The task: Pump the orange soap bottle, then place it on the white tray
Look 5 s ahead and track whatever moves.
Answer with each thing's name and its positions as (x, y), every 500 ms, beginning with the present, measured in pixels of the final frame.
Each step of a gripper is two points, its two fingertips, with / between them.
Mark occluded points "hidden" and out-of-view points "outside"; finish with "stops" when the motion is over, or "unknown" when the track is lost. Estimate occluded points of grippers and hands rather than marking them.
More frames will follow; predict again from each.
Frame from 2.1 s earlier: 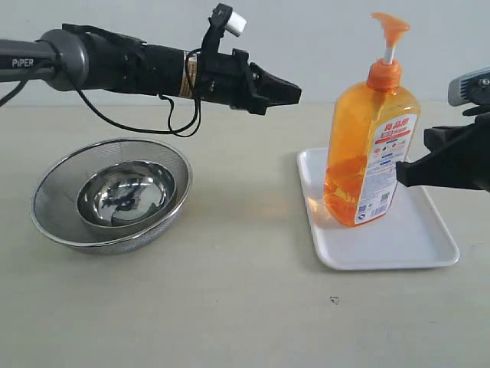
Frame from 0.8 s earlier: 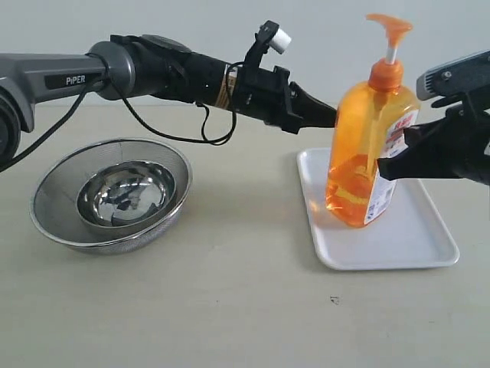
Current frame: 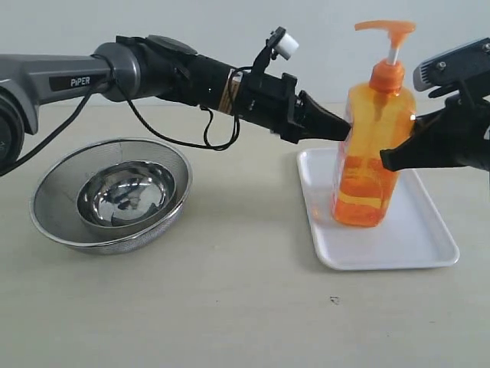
robot's left gripper: (354, 134)/(355, 135) (357, 137)/(358, 138) (327, 103)/(327, 104) (287, 17)/(287, 18) (170, 7)/(172, 9) (61, 85)/(65, 87) (15, 95)/(19, 97) stops
robot's right gripper: (405, 129)/(405, 129) (407, 129)/(407, 129) (421, 123)/(421, 123) (461, 69)/(461, 69) (488, 77)/(488, 77) outside outside outside outside outside outside

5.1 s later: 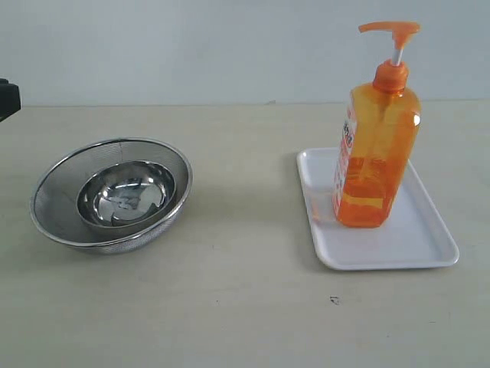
robot's left gripper: (15, 95)/(19, 97) (15, 95)/(19, 97) (15, 95)/(19, 97) (15, 95)/(19, 97) (15, 95)/(19, 97) outside outside outside outside outside outside

